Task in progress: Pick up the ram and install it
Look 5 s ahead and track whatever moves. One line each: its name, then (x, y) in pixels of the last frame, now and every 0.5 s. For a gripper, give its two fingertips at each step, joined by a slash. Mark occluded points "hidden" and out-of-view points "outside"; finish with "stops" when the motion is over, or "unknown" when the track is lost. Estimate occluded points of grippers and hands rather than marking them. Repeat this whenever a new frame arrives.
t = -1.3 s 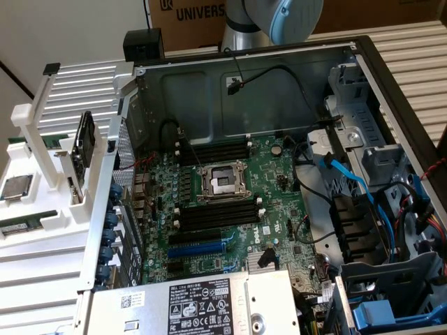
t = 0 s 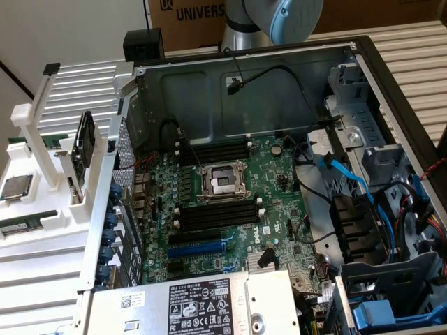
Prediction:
black robot gripper: outside outside outside outside outside outside outside outside (1, 200)/(4, 194) (7, 206)/(11, 199) (12, 209)/(16, 202)

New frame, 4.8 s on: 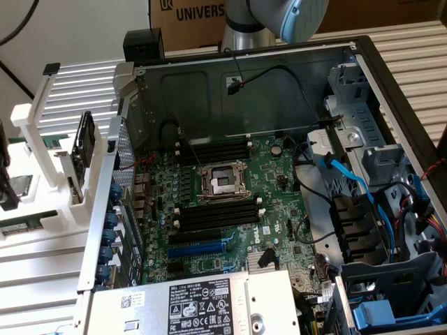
black robot gripper: (10, 209)/(15, 202) (14, 210)/(17, 203) (17, 212)/(20, 204) (20, 212)/(23, 204) (23, 211)/(26, 204) (24, 211)/(27, 204) (24, 211)/(27, 204) (24, 211)/(27, 204) (24, 213)/(27, 203) (23, 216)/(28, 201) (23, 218)/(28, 202)

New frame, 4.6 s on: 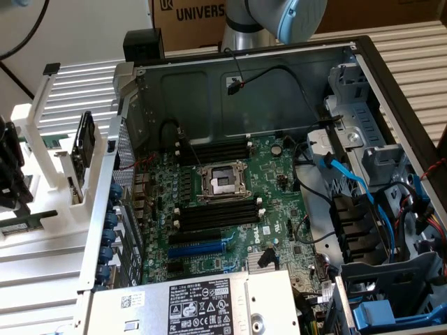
black robot gripper: (22, 216)/(28, 200) (23, 218)/(28, 203) (23, 220)/(28, 205) (23, 222)/(29, 207) (24, 224)/(30, 209) (26, 225)/(31, 211) (27, 227)/(32, 212) (28, 225)/(31, 214) (28, 224)/(31, 216) stops

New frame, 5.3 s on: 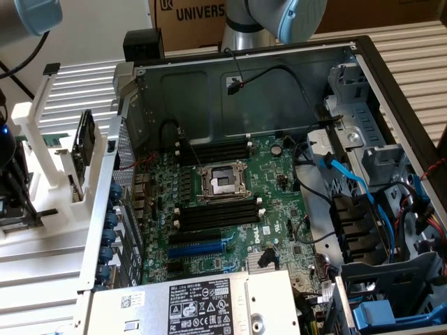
green RAM stick: (27, 221) (26, 221) (26, 221) (25, 220) (24, 218) (22, 216) (17, 208) (11, 198) (6, 189) (3, 181) (1, 174)
black robot gripper: (29, 223)/(30, 218) (29, 223)/(30, 218) (28, 222)/(30, 217) (27, 220)/(29, 215) (26, 219)/(28, 214) (24, 215)/(26, 210) (19, 207)/(21, 203) (12, 198)/(15, 193) (7, 189)/(9, 184) (2, 181)/(5, 176) (0, 174)/(1, 169)

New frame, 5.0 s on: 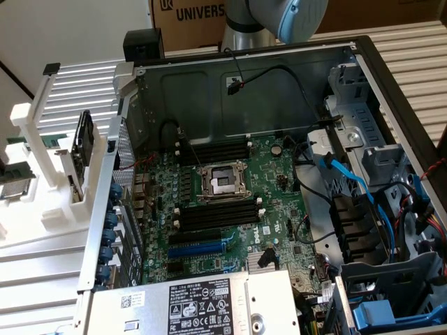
green RAM stick: (1, 174) (1, 165) (1, 157) (3, 150) (4, 142) (8, 134) (15, 125) (26, 116) (41, 110) (57, 106) (73, 104)
black robot gripper: (0, 174)/(1, 169) (0, 165)/(1, 160) (1, 156)/(3, 151) (5, 149)/(7, 144) (9, 142)/(11, 137) (15, 134)/(17, 129) (24, 124)/(26, 119) (37, 115)/(38, 110) (51, 109)/(53, 104) (67, 105)/(68, 100) (83, 102)/(85, 97)

